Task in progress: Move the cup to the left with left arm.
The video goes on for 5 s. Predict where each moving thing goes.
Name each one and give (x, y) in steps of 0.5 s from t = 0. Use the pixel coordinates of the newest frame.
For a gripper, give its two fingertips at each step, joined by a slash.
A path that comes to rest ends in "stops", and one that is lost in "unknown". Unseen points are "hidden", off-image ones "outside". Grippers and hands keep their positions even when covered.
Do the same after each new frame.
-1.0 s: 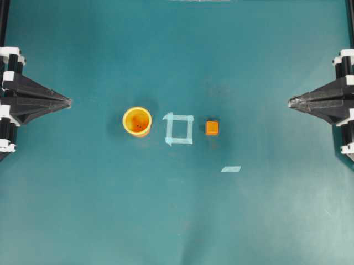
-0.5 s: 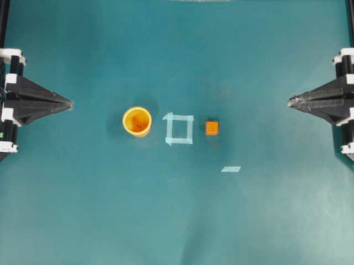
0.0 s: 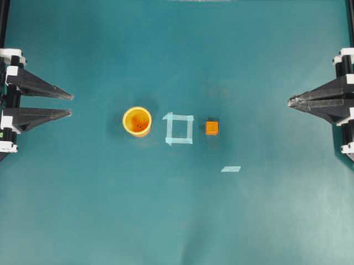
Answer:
orange cup: (137, 121) (137, 121) (137, 121) (137, 121) (137, 121) (137, 121) (137, 121) (137, 120) (137, 120) (117, 120) (88, 120)
robot's left gripper: (75, 93)/(72, 116) (87, 96)/(84, 125) (121, 100)/(119, 137) (119, 106)/(119, 140) (124, 107)/(123, 141) (132, 107)/(132, 140) (148, 108)/(149, 141) (148, 110)/(148, 139) (148, 109)/(148, 136) (125, 109)/(126, 136) (96, 108)/(96, 135)

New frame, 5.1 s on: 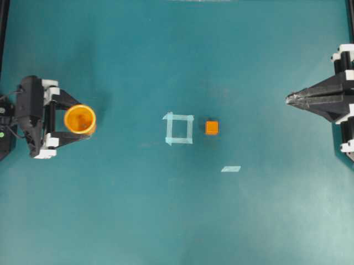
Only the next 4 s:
orange cup: (80, 120) (66, 119) (54, 116) stops
robot's left gripper: (90, 108)/(89, 135) (77, 107)/(76, 135) (66, 104)/(65, 133) stops

